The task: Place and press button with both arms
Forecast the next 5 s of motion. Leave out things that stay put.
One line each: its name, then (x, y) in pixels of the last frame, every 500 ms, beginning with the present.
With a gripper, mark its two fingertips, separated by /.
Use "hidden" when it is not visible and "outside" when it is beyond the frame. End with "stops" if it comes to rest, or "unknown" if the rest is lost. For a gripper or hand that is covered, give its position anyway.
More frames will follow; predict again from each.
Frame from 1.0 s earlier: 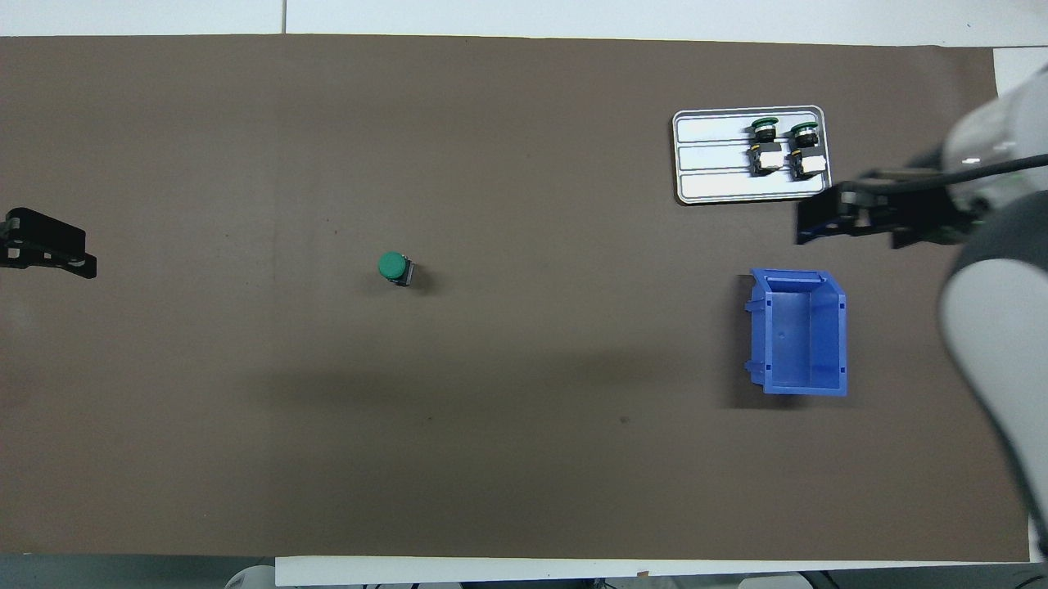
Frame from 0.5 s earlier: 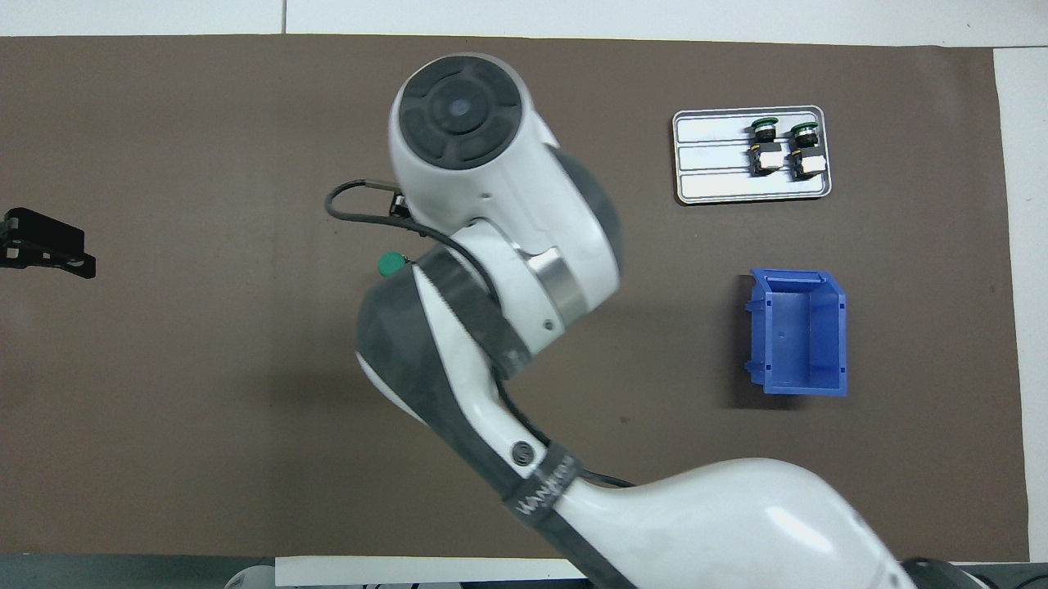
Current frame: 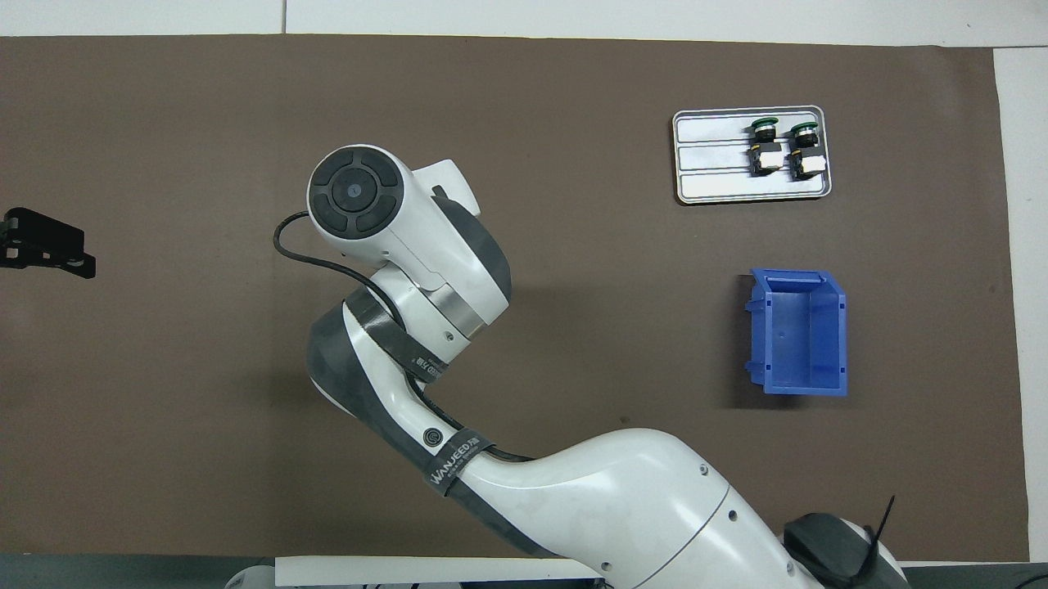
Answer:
robot's left gripper: (82, 267)/outside (82, 267)/outside (82, 267)/outside (79, 269)/outside (64, 272)/outside stops
robot's right gripper: (447, 255)/(385, 238) (433, 262)/(375, 248) (421, 270)/(382, 262) (425, 255)/(403, 252) (666, 195)/(640, 197) (846, 263)/(822, 268) (828, 284)/(805, 289) (819, 297)/(797, 301) (852, 277)/(796, 285) (968, 247)/(890, 257) outside/(992, 231)

